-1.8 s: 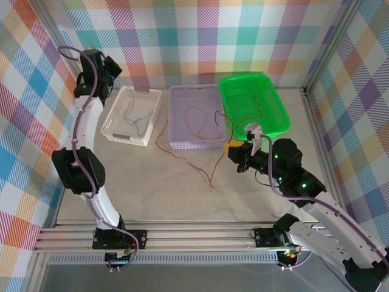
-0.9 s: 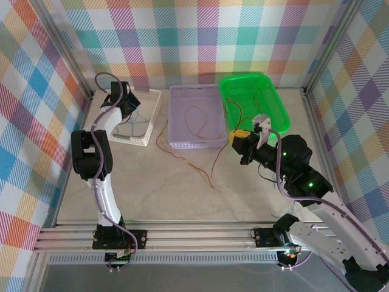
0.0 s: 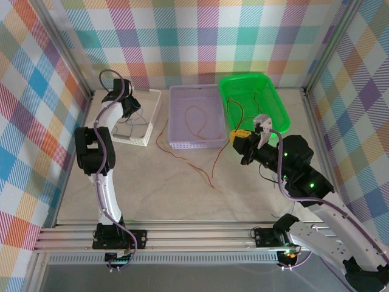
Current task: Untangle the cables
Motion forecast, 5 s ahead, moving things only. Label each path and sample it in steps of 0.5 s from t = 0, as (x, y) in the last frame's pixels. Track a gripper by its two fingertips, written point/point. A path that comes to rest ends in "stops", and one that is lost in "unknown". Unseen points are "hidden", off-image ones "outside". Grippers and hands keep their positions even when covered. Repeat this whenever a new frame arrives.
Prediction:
red cable: (230, 133) (227, 134) (221, 129) (227, 118) (239, 97) (244, 95) (247, 104) (252, 110) (252, 111) (249, 110) (247, 109)
robot's left gripper: (130, 110)/(135, 107) (126, 114)/(139, 109) (120, 123)/(133, 121) (117, 111)/(132, 106) (128, 126)/(144, 116) (129, 131)/(145, 121) (129, 130)/(145, 120) (130, 131)/(145, 121) (130, 131)/(146, 122) (130, 131)/(146, 122) (139, 134)/(155, 125)
robot's right gripper: (231, 134)/(231, 133) (228, 133)/(228, 132) (221, 123)/(221, 123) (228, 110)/(229, 110) (244, 84)/(244, 84) (252, 78)/(252, 78) (257, 90)/(257, 90) (258, 105)/(258, 105) (256, 111)/(258, 111) (257, 91)/(266, 94) (262, 118)/(276, 123)

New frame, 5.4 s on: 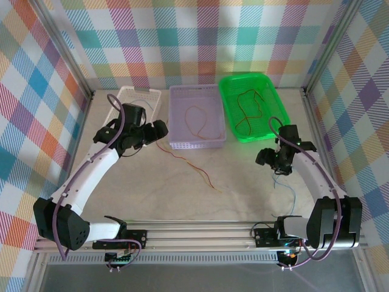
blue cable: (285, 185) (285, 185) (285, 185) (283, 180) (277, 167) (246, 117) (214, 83) (183, 100) (159, 122) (153, 128) (152, 126)
robot's left gripper: (147, 139)/(164, 131) (147, 143)/(164, 135) (148, 144)/(164, 137) (148, 144)/(165, 137) (148, 143)/(165, 135) (149, 144)/(165, 136) (143, 145)/(159, 137) (139, 138)/(152, 131) (148, 130)/(160, 126) (149, 124)/(159, 121) (153, 123)/(156, 122)
robot's right gripper: (260, 161)/(276, 168) (263, 168)/(278, 175) (271, 172)/(277, 175) (274, 173)/(275, 173) (271, 150)/(271, 150) (244, 100)/(244, 100) (210, 71)/(210, 71) (177, 81)/(177, 81) (153, 105)/(154, 105) (147, 117)/(147, 117) (146, 118)/(146, 118)

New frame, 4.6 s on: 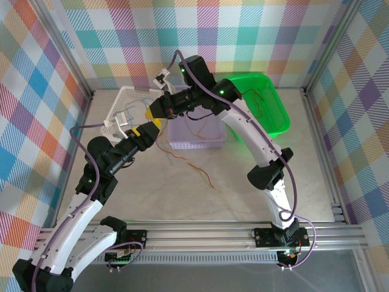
blue cable: (153, 128) (151, 125) (146, 123) (140, 121) (134, 117) (131, 111) (134, 116) stops
robot's left gripper: (150, 124)/(159, 121) (154, 123)/(155, 122) (152, 124)/(153, 124) (142, 115)/(142, 115) (128, 102)/(128, 102) (126, 99)/(126, 99) (130, 116)/(136, 112) (121, 109)/(135, 94) (118, 123)/(133, 106) (118, 136)/(133, 120) (119, 138)/(134, 122)
robot's right gripper: (147, 117)/(147, 117) (146, 119)/(146, 119) (147, 119)/(150, 119) (176, 109)/(185, 110) (191, 129)/(200, 127) (191, 153)/(199, 149) (190, 167)/(201, 163) (178, 161)/(189, 154) (178, 161)/(188, 155) (177, 159)/(186, 152) (178, 159)/(185, 155)

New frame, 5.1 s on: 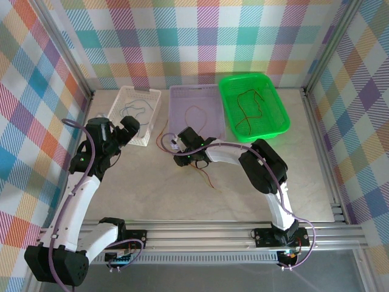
red cable: (183, 160) (181, 164) (177, 161) (176, 165) (176, 168) (177, 168) (177, 169) (178, 169) (178, 169) (179, 170) (179, 163)
yellow cable: (183, 160) (182, 164) (178, 163) (177, 166) (177, 167) (178, 168) (178, 168) (178, 168) (179, 168) (170, 176) (157, 188)
robot's left gripper: (119, 139)/(134, 123) (120, 141)/(135, 125) (129, 145)/(143, 130) (143, 148)/(150, 141) (146, 146)/(149, 143) (148, 145)/(149, 143) (148, 145)/(150, 143) (148, 143)/(149, 142) (149, 143)/(149, 143) (152, 144)/(152, 144) (154, 142)/(154, 142)
robot's right gripper: (178, 159)/(184, 155) (180, 159)/(180, 159) (174, 156)/(174, 156) (172, 158)/(172, 158) (171, 161)/(172, 161) (172, 163)/(172, 163) (173, 164)/(173, 163) (173, 164)/(173, 164) (173, 164)/(173, 164) (173, 167)/(175, 164) (171, 164)/(175, 160)

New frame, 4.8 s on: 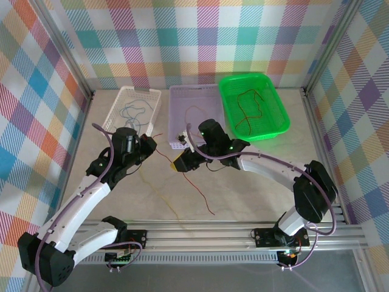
red cable: (181, 170) (176, 152) (195, 106) (225, 81) (240, 89) (247, 100) (253, 112) (251, 106) (253, 102) (255, 99) (255, 99)
robot's left gripper: (154, 142)/(154, 142) (154, 132)/(154, 132) (176, 71)/(176, 71) (216, 39)/(216, 39) (245, 67)/(245, 67) (252, 85)/(252, 85) (253, 103)/(253, 103) (249, 108)/(252, 109) (244, 107)/(253, 110) (232, 81)/(246, 80) (173, 113)/(189, 104)
robot's right gripper: (172, 166)/(174, 162) (184, 156)/(190, 150) (229, 145)/(249, 135) (248, 158)/(270, 148) (252, 166)/(272, 154) (251, 168)/(271, 155) (250, 167)/(270, 155) (249, 167)/(269, 155) (249, 168)/(269, 155) (246, 158)/(268, 151) (206, 172)/(222, 163)

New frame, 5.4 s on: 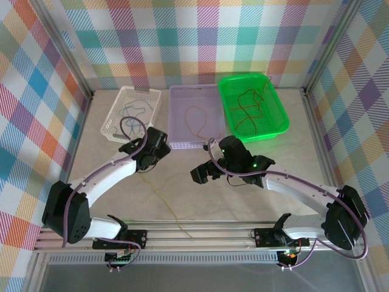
yellow cable: (157, 187) (157, 187) (157, 187) (169, 156) (185, 94) (193, 86) (193, 88) (189, 87) (191, 99) (191, 105) (191, 111)
robot's left gripper: (148, 159)/(162, 148) (139, 184)/(151, 172) (147, 188)/(149, 186) (160, 152)/(160, 152) (177, 94)/(177, 94) (190, 77)/(190, 77) (182, 65)/(182, 65) (178, 88)/(178, 88) (183, 104)/(183, 104) (184, 116)/(184, 116) (184, 120)/(184, 120)
robot's right gripper: (192, 173)/(207, 163) (193, 168)/(209, 158) (200, 158)/(217, 149) (235, 114)/(253, 117) (240, 99)/(256, 108) (243, 92)/(257, 101) (240, 90)/(253, 98) (237, 96)/(249, 103) (236, 99)/(247, 106) (235, 101)/(246, 108) (233, 104)/(245, 112)

